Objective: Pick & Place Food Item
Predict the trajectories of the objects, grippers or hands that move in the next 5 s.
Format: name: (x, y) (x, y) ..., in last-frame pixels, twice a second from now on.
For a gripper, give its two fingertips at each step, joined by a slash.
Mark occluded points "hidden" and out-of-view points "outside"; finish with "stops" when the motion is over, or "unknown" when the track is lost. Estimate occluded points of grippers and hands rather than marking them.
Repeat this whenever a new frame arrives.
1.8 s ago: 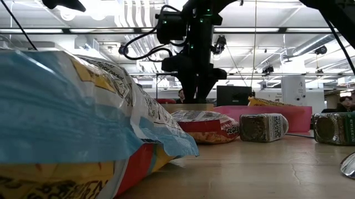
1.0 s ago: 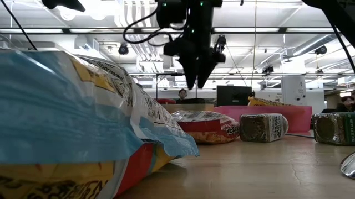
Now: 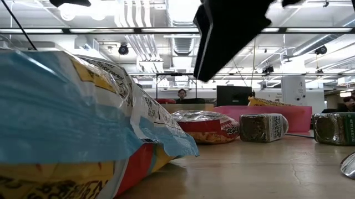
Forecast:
red ramen packet: (203, 127) (203, 127) (203, 127) (203, 127) (203, 127) (204, 126) (199, 108) (198, 84) (205, 64) (220, 59) (225, 66)
robot's left gripper: (92, 6)/outside outside outside outside outside outside outside outside stops
robot's right gripper: (201, 81)/(197, 78) (205, 117)/(200, 106) (203, 122)/(198, 110) (198, 141)/(192, 124) (198, 136)/(195, 129) (197, 130)/(197, 130) (197, 84)/(197, 84) (200, 52)/(200, 52) (210, 34)/(210, 34) (223, 33)/(223, 33) (234, 38)/(234, 38)

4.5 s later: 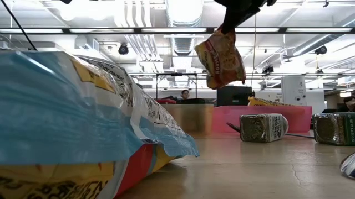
red ramen packet: (221, 59) (226, 66) (230, 74) (235, 81) (239, 79) (254, 80) (263, 91) (265, 107) (264, 108) (262, 105) (262, 104)
robot's right gripper: (224, 33)/(224, 33) (236, 39)/(236, 39) (240, 45)/(240, 45) (235, 62)/(235, 62) (238, 58)/(238, 58) (254, 57)/(254, 57) (259, 77)/(259, 77) (264, 98)/(264, 98) (257, 92)/(257, 92) (254, 93)/(260, 90) (247, 82)/(253, 78)

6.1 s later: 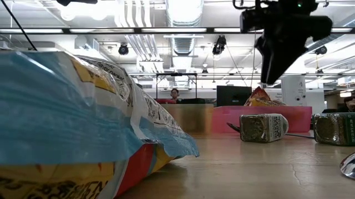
white-label bagel seasoning jar: (264, 128) (256, 128) (247, 127) (239, 124) (234, 124) (231, 125) (227, 127) stops
robot's right gripper: (268, 84)/(263, 83) (278, 111)/(265, 106) (262, 114)/(245, 108) (259, 121)/(242, 115) (250, 116)/(236, 110) (237, 104)/(226, 99) (231, 92)/(220, 91) (231, 93)/(216, 91) (227, 101)/(204, 95) (229, 118)/(210, 109) (241, 129)/(219, 118)

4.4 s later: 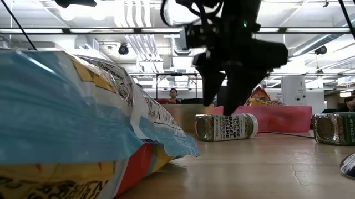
white-label bagel seasoning jar: (226, 127) (226, 127) (226, 127) (226, 127) (226, 126) (218, 112) (197, 80) (169, 43) (150, 20) (144, 12) (144, 14)
robot's left gripper: (97, 6)/outside (97, 6)/outside (97, 6)/outside (97, 6)/outside (97, 6)/outside (102, 6)/outside (106, 9)/outside (107, 15)/outside (113, 16)/outside (126, 25)/outside (131, 26)/outside
robot's right gripper: (225, 114)/(207, 106) (241, 129)/(220, 118) (229, 126)/(210, 117) (241, 133)/(220, 122) (240, 137)/(228, 130) (238, 132)/(228, 126) (209, 94)/(200, 87) (173, 46)/(172, 42) (147, 18)/(153, 17) (147, 22)/(153, 21) (146, 23)/(152, 22)

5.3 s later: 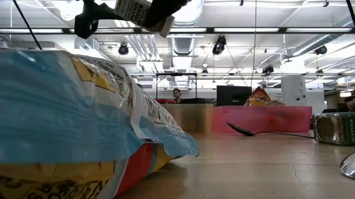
white-label bagel seasoning jar: (144, 13) (143, 14) hidden hidden hidden hidden hidden hidden hidden (180, 37) (186, 55)
robot's left gripper: (134, 19)/outside (133, 16)/outside outside outside outside outside outside outside (96, 11)/outside stops
robot's right gripper: (148, 23)/(153, 20) (143, 18)/(151, 14) outside outside outside outside outside outside outside (183, 22)/(192, 27) (182, 54)/(190, 56)

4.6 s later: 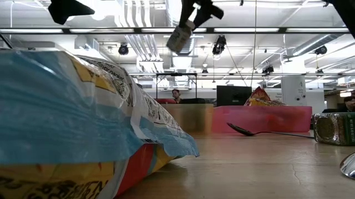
white-label bagel seasoning jar: (180, 37) (187, 60) (194, 83) (197, 97) (192, 99) (196, 104) stops
robot's right gripper: (182, 27)/(190, 31) (185, 59)/(193, 62) (192, 82)/(199, 83) (197, 89)/(201, 91) (192, 91)/(195, 92) (196, 98)/(198, 99) stops

